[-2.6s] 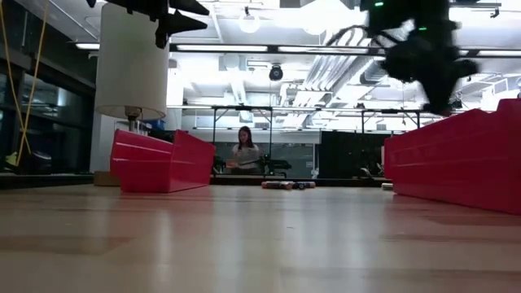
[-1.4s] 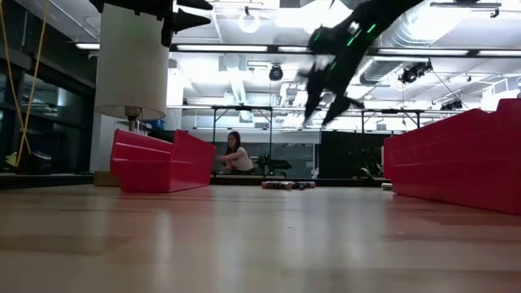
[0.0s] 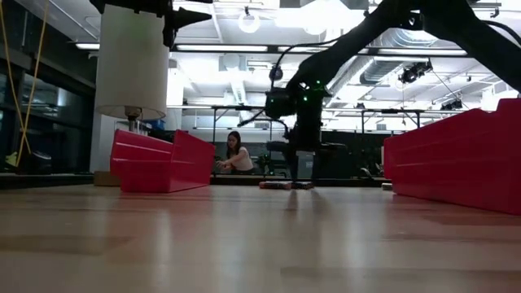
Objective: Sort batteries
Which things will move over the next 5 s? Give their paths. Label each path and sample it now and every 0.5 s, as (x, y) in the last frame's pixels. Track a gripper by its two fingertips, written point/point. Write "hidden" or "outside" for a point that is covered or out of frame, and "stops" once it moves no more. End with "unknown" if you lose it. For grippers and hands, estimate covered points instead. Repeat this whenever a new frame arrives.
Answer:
black and copper battery: (302, 186) (309, 186) (309, 179) (339, 131) hidden hidden hidden hidden hidden hidden hidden
black and copper battery: (304, 185) (304, 185) (304, 185) (305, 185) (306, 185) (306, 185) (306, 185) (308, 185) (325, 150) (345, 107) (409, 108)
robot's right gripper: (295, 183)/(311, 183) (305, 190)/(316, 189) (308, 180)/(311, 180) (340, 130)/(342, 130) (443, 131)/(447, 131) (367, 99)/(387, 105) (295, 148)/(300, 149) (309, 185)/(308, 185) (314, 191)/(315, 191) (329, 99)/(330, 100) (433, 117)/(437, 117)

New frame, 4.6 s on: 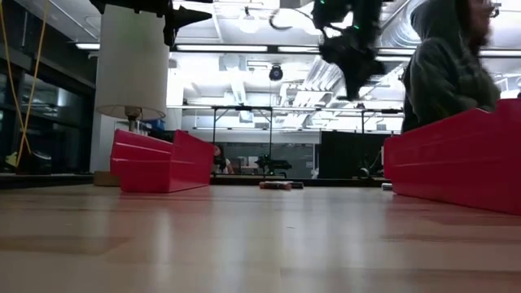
black and copper battery: (295, 186) (295, 186) (295, 186) (295, 186) (295, 186) (295, 186) (305, 161) hidden hidden hidden hidden
robot's right gripper: (348, 99)/(350, 100) (439, 127)/(444, 127) (360, 75)/(375, 85) (290, 156)/(300, 158) (290, 174)/(296, 174) (295, 188)/(301, 187) (310, 183)/(311, 183) (324, 96)/(325, 97) (419, 106)/(423, 107) (426, 103)/(444, 109) (297, 101)/(310, 110)

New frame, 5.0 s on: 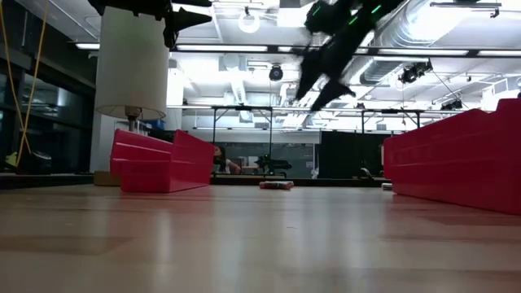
black and copper battery: (282, 186) (282, 186) (283, 186) (297, 184) (311, 182) hidden hidden hidden hidden hidden hidden
black and copper battery: (269, 186) (269, 186) (268, 186) (269, 186) (270, 186) (270, 186) (271, 186) (271, 186) (271, 186) (270, 186) (293, 169)
robot's right gripper: (297, 101)/(310, 110) (277, 172)/(292, 172) (279, 181)/(293, 180) (283, 188)/(293, 187) (300, 193)/(302, 193) (326, 122)/(328, 123) (434, 112)/(437, 112) (362, 91)/(378, 98) (270, 160)/(284, 165) (266, 180)/(278, 181) (270, 189)/(282, 189)

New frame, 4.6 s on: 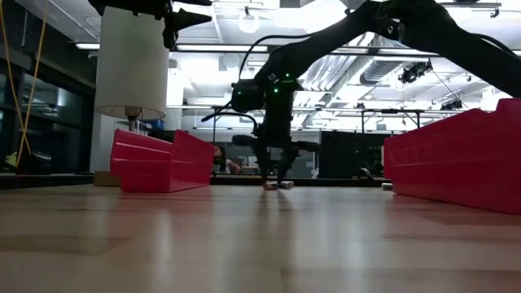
black and copper battery: (270, 186) (298, 165) (326, 144) hidden hidden hidden hidden hidden hidden hidden hidden
silver battery: (389, 186) (389, 186) (389, 186) (389, 186) (389, 186) (389, 186) (389, 186) (388, 186) (351, 159) (314, 132) hidden
robot's left gripper: (212, 19)/(213, 5) (212, 17)/(212, 4) (211, 20)/(211, 6) (212, 15)/(212, 2) (222, 25)/(222, 12) (225, 22)/(226, 9) (225, 23)/(226, 10) (223, 18)/(223, 4) (222, 7)/outside (222, 5)/outside (222, 2)/outside
robot's right gripper: (266, 181)/(278, 182) (272, 192)/(284, 192) (319, 166)/(321, 165) (409, 116)/(412, 116) (421, 129)/(433, 129) (380, 149)/(394, 148) (384, 188)/(394, 186) (390, 197)/(391, 197) (354, 163)/(356, 163) (299, 126)/(301, 127) (218, 75)/(219, 79)

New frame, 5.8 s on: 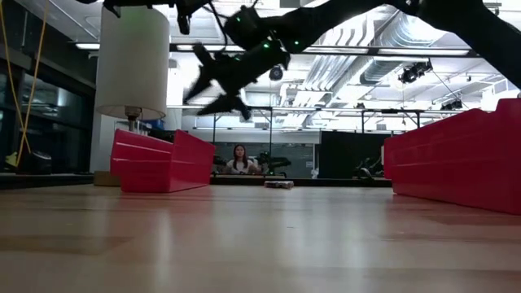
silver battery: (283, 185) (283, 185) (283, 185) (285, 185) (300, 186) (306, 129) (191, 78) (184, 107) hidden hidden hidden
robot's right gripper: (184, 98)/(195, 110) (284, 158)/(295, 160) (282, 173)/(293, 174) (280, 186)/(291, 186) (300, 185)/(302, 185) (307, 134)/(308, 134) (196, 76)/(198, 78) (179, 101)/(189, 114) (246, 113)/(262, 125) (282, 170)/(295, 172) (279, 170)/(283, 169)

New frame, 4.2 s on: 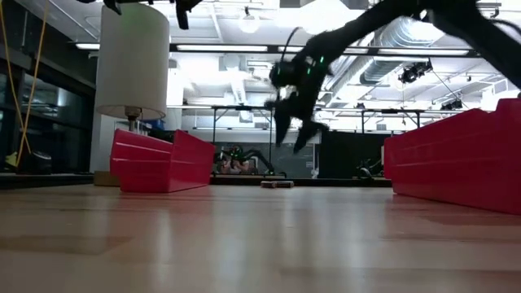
black and copper battery: (284, 185) (284, 185) (284, 185) (290, 183) (296, 181) (319, 107) (401, 110) hidden hidden hidden hidden
black and copper battery: (268, 185) (268, 185) (268, 185) (263, 185) (258, 185) (250, 185) stops
robot's right gripper: (276, 142)/(292, 149) (284, 170)/(293, 170) (278, 169)/(282, 169) (282, 187)/(286, 187) (297, 179)/(298, 179) (321, 107)/(322, 109) (409, 106)/(412, 107) (444, 128)/(451, 129) (435, 109)/(450, 113) (286, 118)/(299, 126) (244, 171)/(257, 173)

